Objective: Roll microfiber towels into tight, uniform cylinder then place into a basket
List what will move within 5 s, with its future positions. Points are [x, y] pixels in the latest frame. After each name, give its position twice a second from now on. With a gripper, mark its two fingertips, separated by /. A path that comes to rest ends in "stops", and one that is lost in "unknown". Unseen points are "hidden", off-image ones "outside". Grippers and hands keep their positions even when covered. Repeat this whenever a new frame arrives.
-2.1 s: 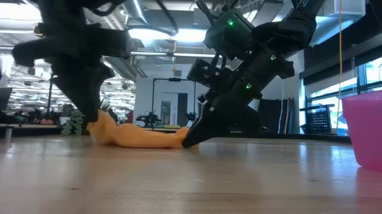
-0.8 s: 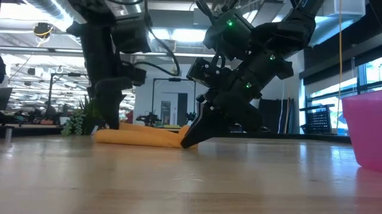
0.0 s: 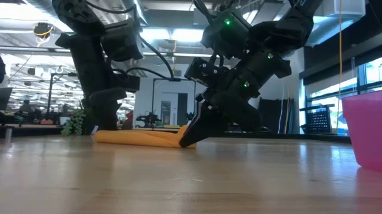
orange microfiber towel: [144, 139] [144, 137] [147, 133] [148, 131] [147, 132] [137, 132] [129, 131] [125, 131] [124, 133] [129, 135] [131, 135]
robot's left gripper: [110, 142]/[110, 142] [109, 142]/[109, 142] [109, 142]/[109, 142] [108, 142]/[108, 142] [105, 143]/[105, 143] [88, 147]/[88, 147] [76, 149]/[76, 149] [79, 149]/[79, 149] [80, 148]/[80, 148] [82, 146]/[82, 146] [86, 144]/[86, 144]
robot's right gripper: [183, 144]/[183, 144] [179, 138]/[179, 138] [171, 116]/[171, 116] [178, 117]/[178, 116] [182, 123]/[183, 123] [183, 123]/[183, 123] [174, 117]/[174, 117] [167, 119]/[167, 119] [168, 124]/[168, 124] [178, 132]/[178, 132] [182, 133]/[182, 133]

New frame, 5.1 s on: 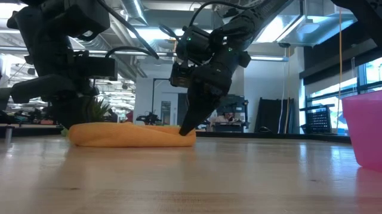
orange microfiber towel: [131, 136] [131, 136] [131, 136] [126, 134] [121, 133] [110, 127] [108, 130] [106, 133] stops
robot's left gripper: [86, 144]/[86, 144] [83, 144]/[83, 144] [73, 146]/[73, 146] [69, 147]/[69, 147] [68, 147]/[68, 147] [57, 150]/[57, 150] [54, 149]/[54, 149] [47, 138]/[47, 138] [55, 136]/[52, 137] [43, 128]/[36, 131] [55, 96]/[45, 94]
robot's right gripper: [182, 133]/[182, 133] [183, 133]/[183, 133] [188, 127]/[188, 127] [171, 111]/[171, 112] [169, 123]/[169, 123] [153, 106]/[153, 106] [157, 139]/[157, 140] [164, 144]/[163, 144] stops

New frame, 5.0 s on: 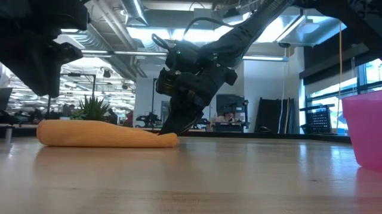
robot's left gripper: [55, 96]/[45, 94] [48, 96]/[42, 94] [55, 104]/[44, 102] [60, 136]/[46, 141] [49, 151]/[45, 152] [45, 152]/[44, 152] [45, 152]/[45, 152] [46, 152]/[46, 152] [46, 152]/[46, 152] [47, 152]/[47, 152] [42, 140]/[42, 140]
robot's right gripper: [161, 143]/[161, 144] [161, 143]/[161, 143] [160, 143]/[160, 143] [160, 143]/[160, 143] [159, 141]/[159, 143] [154, 126]/[154, 130] [174, 109]/[171, 110] [166, 120]/[159, 117] [169, 138]/[162, 132] [164, 151]/[159, 144] [163, 150]/[163, 150]

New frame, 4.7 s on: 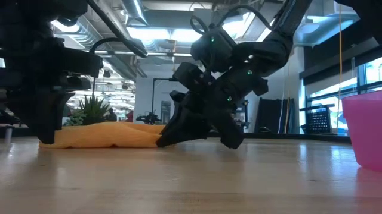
orange microfiber towel: [108, 136] [102, 134] [106, 134] [109, 134] [115, 134] [129, 133] [139, 134] [142, 135] [141, 131] [138, 132] [135, 133]
robot's left gripper: [46, 151]/[46, 151] [43, 132]/[43, 132] [56, 110]/[56, 110] [72, 123]/[72, 122] [76, 125]/[76, 125] [88, 127]/[88, 127] [112, 119]/[112, 119] [119, 130]/[119, 130] [121, 118]/[121, 118] [110, 113]/[110, 113] [120, 123]/[120, 123]
robot's right gripper: [162, 148]/[161, 147] [164, 151]/[164, 151] stops

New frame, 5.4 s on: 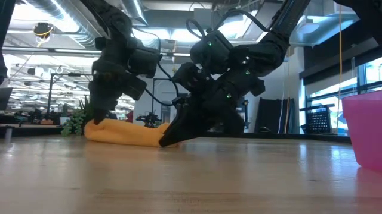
orange microfiber towel: [133, 133] [137, 133] [142, 133] [151, 136] [152, 137] [157, 136] [159, 130] [159, 129] [159, 132] stops
robot's left gripper: [99, 125]/[99, 125] [84, 125]/[84, 125] [118, 117]/[118, 117] [130, 131]/[130, 131] [133, 137]/[133, 137] [127, 141]/[127, 141] stops
robot's right gripper: [167, 154]/[167, 154] [172, 159]/[172, 159] [174, 160]/[174, 160] [174, 160]/[174, 160] [174, 157]/[174, 157] [187, 140]/[187, 140] [179, 117]/[179, 117] [179, 113]/[179, 113] [189, 125]/[189, 125] [192, 135]/[193, 136] [193, 136]/[195, 137]

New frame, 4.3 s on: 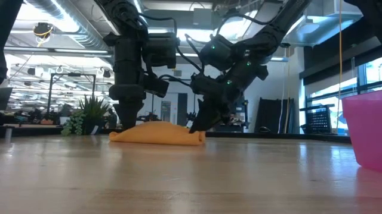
robot's right gripper: [191, 134]/[191, 134] [192, 135]/[194, 136] [193, 136]/[196, 138] [200, 121]/[203, 123] [212, 99]/[213, 101] [180, 110]/[180, 112] [183, 125]/[184, 126] [182, 104]/[182, 106] [187, 102]/[185, 103] [203, 95]/[202, 95] [197, 86]/[197, 86]

